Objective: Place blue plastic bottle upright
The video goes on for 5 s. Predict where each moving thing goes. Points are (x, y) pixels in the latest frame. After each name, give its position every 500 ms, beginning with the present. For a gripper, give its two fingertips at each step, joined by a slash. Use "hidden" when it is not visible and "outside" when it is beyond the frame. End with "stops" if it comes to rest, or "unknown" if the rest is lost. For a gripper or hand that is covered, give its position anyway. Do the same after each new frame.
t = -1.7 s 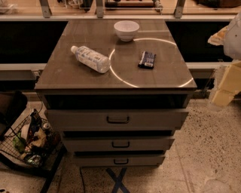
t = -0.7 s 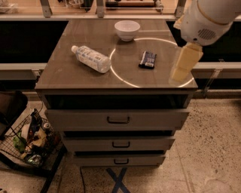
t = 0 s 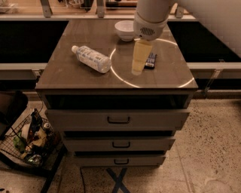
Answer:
robot gripper with yellow fingers: (136, 73)/(145, 25) (119, 66)/(132, 23) (109, 65)/(128, 23) (101, 66)/(126, 25) (89, 65)/(119, 28) (79, 65)/(111, 33) (75, 67)/(108, 38) (74, 69)/(108, 43) (77, 69)/(108, 47) (81, 67)/(105, 50) (85, 65)/(99, 52)

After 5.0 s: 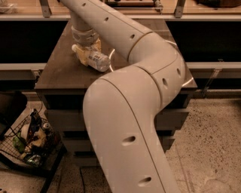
clear plastic bottle with blue label: (92, 58) (91, 57) (90, 57) (86, 52) (81, 40) (81, 33) (80, 29) (80, 28) (82, 34) (82, 36) (82, 37)
robot gripper with yellow fingers: (85, 65)/(99, 52) (85, 65)/(99, 51) (84, 65)/(98, 51) (80, 61)/(94, 46) (73, 47)/(90, 34) (72, 40)/(85, 28) (72, 36)/(82, 25) (74, 37)/(80, 25) (75, 44)/(80, 31) (74, 45)/(79, 34) (73, 45)/(78, 34)

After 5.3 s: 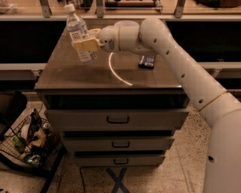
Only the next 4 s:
clear plastic bottle with blue label: (81, 36) (81, 35) (81, 37) (82, 40) (84, 40) (86, 42) (87, 43) stops
robot gripper with yellow fingers: (73, 45)/(77, 34) (72, 44)/(77, 33) (73, 46)/(77, 35) (74, 47)/(79, 37) (76, 48)/(81, 37) (77, 50)/(82, 39) (79, 51)/(84, 40) stops

